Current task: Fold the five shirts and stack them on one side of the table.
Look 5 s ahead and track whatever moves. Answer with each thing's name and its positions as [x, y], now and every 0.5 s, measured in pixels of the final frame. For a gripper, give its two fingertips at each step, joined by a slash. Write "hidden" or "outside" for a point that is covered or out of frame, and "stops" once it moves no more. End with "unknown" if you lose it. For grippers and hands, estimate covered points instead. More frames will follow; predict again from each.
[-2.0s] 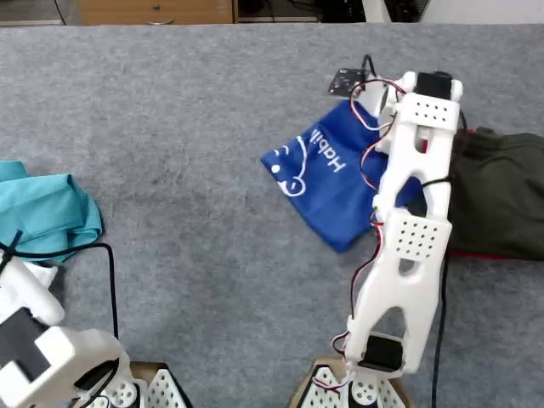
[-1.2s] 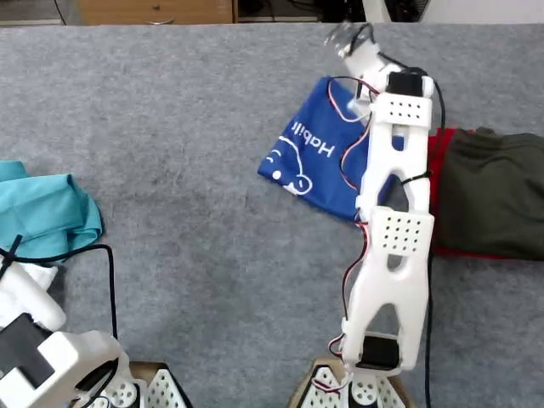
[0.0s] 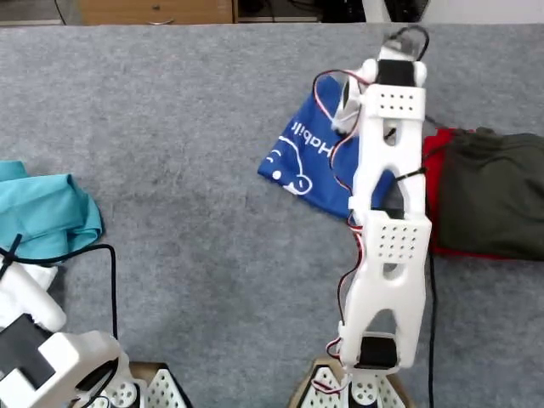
blue folded shirt: [338, 149] [338, 149] [338, 145] [375, 151] [418, 156] [478, 156] [490, 172] [493, 185] stops
right gripper: [344, 132]/[382, 138] [347, 151]/[374, 155] [362, 150]/[371, 152] [394, 149]/[403, 151] [432, 148]/[441, 150] [490, 152]/[498, 153] [518, 172]/[526, 173] [533, 185]/[541, 186] [489, 186]/[514, 189] [457, 181]/[488, 182] [459, 184]/[486, 184]

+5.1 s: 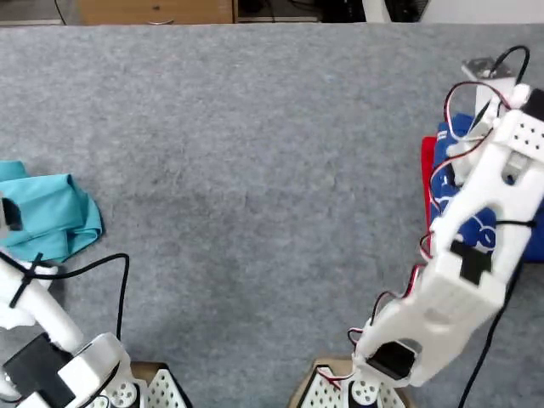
white printed shirt: [15, 293] [15, 293] hidden hidden hidden [74, 185] [194, 181] [295, 129] [237, 160] [186, 191] [174, 206]
left gripper: [27, 293]/[4, 306] [36, 291]/[12, 306] outside outside outside [84, 87]/[75, 87] [288, 87]/[277, 82] [310, 26]/[300, 21] [179, 119]/[170, 118] [69, 209]/[63, 211] [65, 248]/[58, 250]
right gripper: [461, 185]/[486, 185] [446, 218]/[470, 219] [448, 237]/[469, 240] [462, 247]/[480, 251] [473, 255]/[488, 260] [470, 256]/[486, 261] [454, 257]/[472, 261] [427, 243]/[447, 245] [388, 227]/[409, 223] [348, 211]/[369, 201] [289, 195]/[312, 180]

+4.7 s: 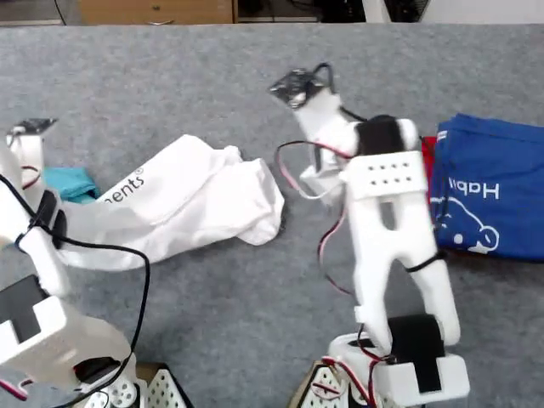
white printed shirt: [174, 204] [174, 207] [174, 207] [174, 207] [178, 201] [198, 211] [207, 215] [217, 215] [217, 217] [217, 211] [216, 200]
left gripper: [62, 240]/[56, 242] [66, 253]/[60, 256] [64, 248]/[58, 251] [64, 248]/[58, 251] [54, 240]/[47, 243] [35, 225]/[17, 235] [98, 261]/[71, 266] [140, 294]/[110, 291] [151, 302]/[132, 293] [124, 255]/[117, 253] [88, 254]/[81, 253]
right gripper: [330, 204]/[352, 190] [262, 189]/[285, 173] [225, 180]/[248, 166] [220, 182]/[234, 171] [244, 175]/[252, 169] [295, 196]/[302, 191] [313, 210]/[320, 205] [331, 209]/[337, 204] [324, 210]/[331, 205] [337, 209]/[343, 204] [355, 190]/[362, 185]

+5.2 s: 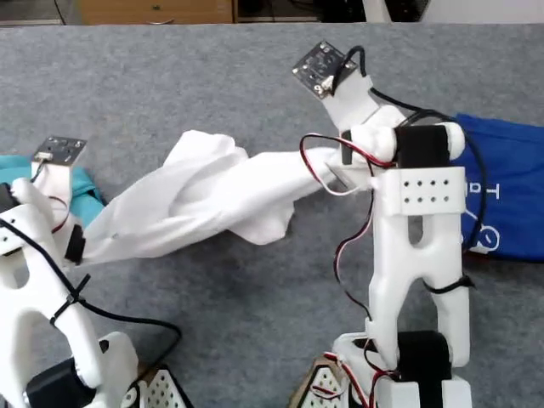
white printed shirt: [215, 198] [180, 231] [177, 233] [177, 233] [177, 233] [177, 232] [177, 232] [177, 231] [178, 229] [180, 225] [176, 223]
left gripper: [78, 262]/[71, 262] [48, 292]/[41, 292] [46, 292]/[37, 295] [61, 303]/[40, 312] [61, 305]/[41, 315] [57, 302]/[39, 312] [53, 299]/[36, 308] [48, 296]/[33, 305] [59, 295]/[42, 304] [68, 293]/[55, 300] [52, 297]/[45, 300]
right gripper: [357, 184]/[364, 178] [351, 190]/[372, 175] [308, 214]/[331, 198] [237, 207]/[259, 190] [202, 211]/[221, 195] [204, 210]/[220, 197] [213, 206]/[225, 196] [221, 203]/[230, 195] [237, 201]/[244, 194] [255, 199]/[261, 193] [269, 194]/[276, 189]

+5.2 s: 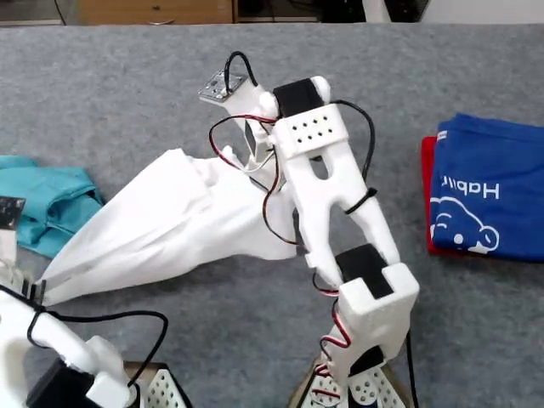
white printed shirt: [173, 223] [170, 221] [184, 224] [194, 225] [200, 222] [205, 219] [220, 213] [248, 204] [276, 196] stops
left gripper: [42, 300]/[35, 303] [31, 305]/[24, 307] [58, 297]/[41, 304] [79, 293]/[57, 300] [89, 296]/[71, 297] [100, 298]/[85, 293] [113, 287]/[97, 278] [130, 258]/[106, 245] [146, 228]/[115, 212] [176, 222]/[154, 197] [193, 216]/[180, 183]
right gripper: [274, 192]/[280, 186] [285, 186]/[292, 180] [303, 189]/[310, 183] [316, 189]/[323, 183] [319, 186]/[326, 180] [322, 183]/[329, 177] [328, 170]/[335, 164] [340, 141]/[347, 135] [351, 112]/[358, 106] [350, 116]/[356, 110] [348, 116]/[355, 110]

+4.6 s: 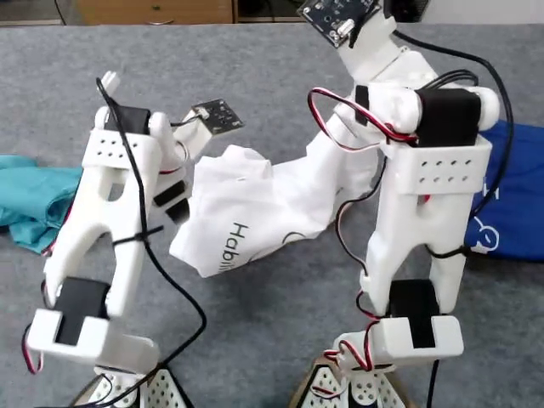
white printed shirt: [276, 196] [276, 196] [276, 196] [276, 196] [274, 194] [269, 183] [269, 173] [272, 163] [275, 179] [268, 195] [262, 212]
left gripper: [182, 221]/[162, 194] [196, 214]/[184, 180] [206, 213]/[195, 179] [209, 205]/[199, 175] [202, 194]/[198, 182] [177, 162]/[174, 155] [149, 180]/[145, 173] [120, 211]/[116, 204] [121, 279]/[116, 270] [119, 255]/[106, 240] [114, 242]/[96, 223]
right gripper: [349, 117]/[356, 111] [348, 116]/[354, 110] [348, 116]/[354, 110] [348, 116]/[354, 110] [348, 116]/[354, 110] [352, 98]/[359, 92] [363, 79]/[369, 73] [375, 60]/[382, 54] [372, 67]/[379, 61] [363, 112]/[370, 106] [374, 182]/[381, 175]

